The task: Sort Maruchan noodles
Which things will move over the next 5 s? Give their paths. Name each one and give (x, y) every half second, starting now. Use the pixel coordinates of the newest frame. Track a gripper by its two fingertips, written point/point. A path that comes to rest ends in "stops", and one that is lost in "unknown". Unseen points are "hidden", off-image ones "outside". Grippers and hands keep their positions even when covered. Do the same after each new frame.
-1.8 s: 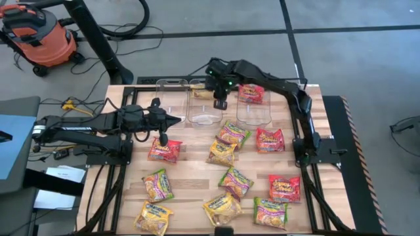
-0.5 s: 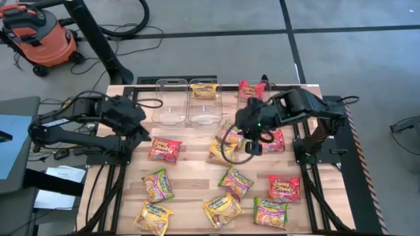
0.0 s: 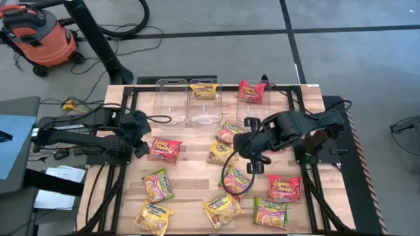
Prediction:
green and pink noodle packet: (157, 186) (157, 186) (157, 186) (157, 186) (158, 187) (164, 187) (171, 186) (176, 185) stops
robot's left gripper: (146, 148)/(149, 153) (149, 158)/(152, 161) (152, 166)/(155, 170) (154, 171)/(156, 174) (155, 175)/(158, 179) (159, 177)/(160, 179) (166, 177)/(166, 177) (171, 175)/(171, 175) (174, 175)/(174, 175) stops
robot's right gripper: (241, 153)/(241, 147) (243, 158)/(243, 152) (242, 158)/(242, 153) (241, 158)/(241, 153) (241, 158)/(241, 153) (240, 157)/(240, 151) (236, 149)/(237, 143) (226, 154)/(226, 150) (215, 168)/(214, 164) (204, 178)/(204, 174) (197, 183)/(197, 180)

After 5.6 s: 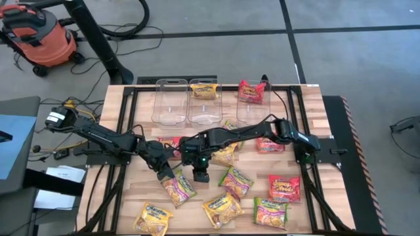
green and pink noodle packet: (178, 187) (179, 188) (180, 188) (180, 189) (180, 189) (180, 189) (180, 189) (182, 190) (185, 190) (186, 183) (186, 179)
robot's left gripper: (175, 178)/(175, 178) (175, 175)/(176, 176) (179, 172)/(179, 174) (185, 173)/(184, 176) (179, 171)/(179, 175) (176, 178)/(174, 184) (180, 179)/(179, 186) (181, 185)/(180, 192) (182, 184)/(181, 190) (180, 173)/(180, 179) (181, 176)/(181, 176)
robot's right gripper: (194, 181)/(194, 178) (193, 177)/(193, 174) (198, 176)/(198, 173) (202, 160)/(201, 157) (215, 143)/(214, 138) (219, 145)/(217, 140) (221, 145)/(220, 141) stops

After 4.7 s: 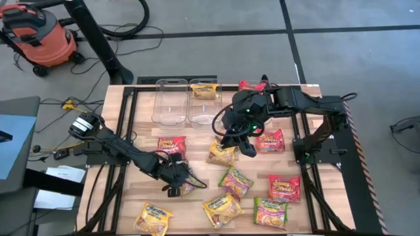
green and pink noodle packet: (186, 181) (186, 178) (188, 174) (188, 175) (190, 177) (191, 177) (192, 177) (194, 178) (195, 174) (197, 171) (198, 167)
robot's left gripper: (180, 173)/(180, 178) (183, 176)/(183, 176) (187, 172)/(187, 172) (188, 174)/(188, 174) (190, 173)/(190, 173) (195, 173)/(195, 177) (190, 171)/(190, 177) (189, 171)/(189, 177) (190, 171)/(191, 171) (196, 166)/(196, 166) (197, 162)/(197, 162)
robot's right gripper: (222, 149)/(221, 145) (221, 146)/(220, 141) (221, 146)/(220, 141) (222, 145)/(221, 140) (222, 145)/(221, 140) (222, 145)/(221, 140) (222, 145)/(221, 140) (223, 146)/(221, 141) (222, 145)/(221, 141) (222, 145)/(221, 141) (228, 140)/(227, 136)

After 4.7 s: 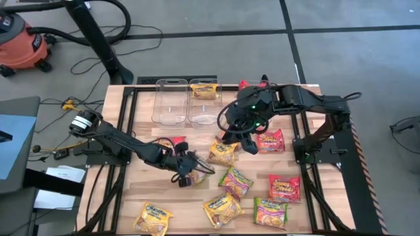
robot's left gripper: (196, 166)/(196, 166) (198, 159)/(198, 159) (197, 152)/(197, 152) (183, 163)/(183, 163) (186, 173)/(186, 173) (191, 168)/(191, 168) (190, 166)/(190, 166) (188, 167)/(188, 167) (187, 169)/(187, 169) (187, 174)/(187, 174) (191, 175)/(191, 175)
robot's right gripper: (223, 145)/(222, 140) (233, 133)/(232, 129) (232, 142)/(232, 137) (216, 158)/(216, 154) (209, 166)/(210, 163) (208, 167)/(210, 164) (207, 164)/(210, 162) (207, 165)/(210, 162) (206, 168)/(210, 163) (205, 172)/(209, 167) (207, 173)/(211, 168)

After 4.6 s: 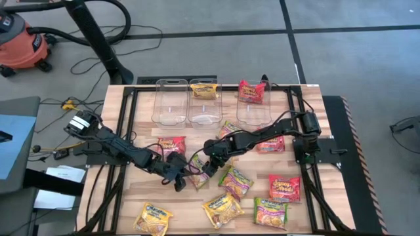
green and pink noodle packet: (198, 172) (198, 171) (198, 170) (198, 170) (197, 170) (196, 171) (190, 169) (184, 159) (180, 127) (180, 117) (180, 107)
robot's left gripper: (187, 174)/(187, 174) (191, 174)/(191, 174) (196, 170)/(196, 170) (196, 170)/(196, 170) (197, 170)/(197, 170) (197, 168)/(197, 168) (195, 162)/(195, 162) (185, 145)/(185, 145) (172, 121)/(172, 121) (166, 104)/(167, 105) (161, 89)/(166, 93)
robot's right gripper: (205, 172)/(210, 168) (207, 173)/(212, 168) (207, 173)/(212, 168) (207, 174)/(210, 170) (206, 172)/(207, 172) (205, 173)/(205, 173) (203, 169)/(203, 169) (198, 159)/(199, 159) (193, 128)/(193, 128) (195, 101)/(195, 101) (194, 102)/(194, 102)

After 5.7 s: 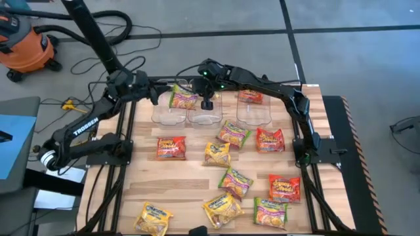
green and pink noodle packet: (184, 98) (187, 104) (186, 110) (185, 116) (185, 121) (185, 122) (184, 119) (180, 111) (168, 90) (172, 83) (174, 89)
robot's left gripper: (167, 83)/(170, 86) (168, 83)/(171, 87) (173, 94)/(175, 97) (179, 106)/(181, 110) (180, 110)/(182, 114) (178, 111)/(181, 116) (180, 113)/(181, 115) (177, 108)/(177, 109) (170, 90)/(171, 91) (168, 83)/(168, 84) (173, 90)/(172, 91)
robot's right gripper: (194, 93)/(194, 93) (196, 98)/(196, 98) (192, 109)/(192, 109) (193, 112)/(193, 112) (193, 111)/(192, 111) (190, 110)/(190, 110) (190, 109)/(190, 109) (192, 107)/(191, 102) (204, 100)/(203, 94) (216, 94)/(215, 88) (220, 96)/(220, 89)

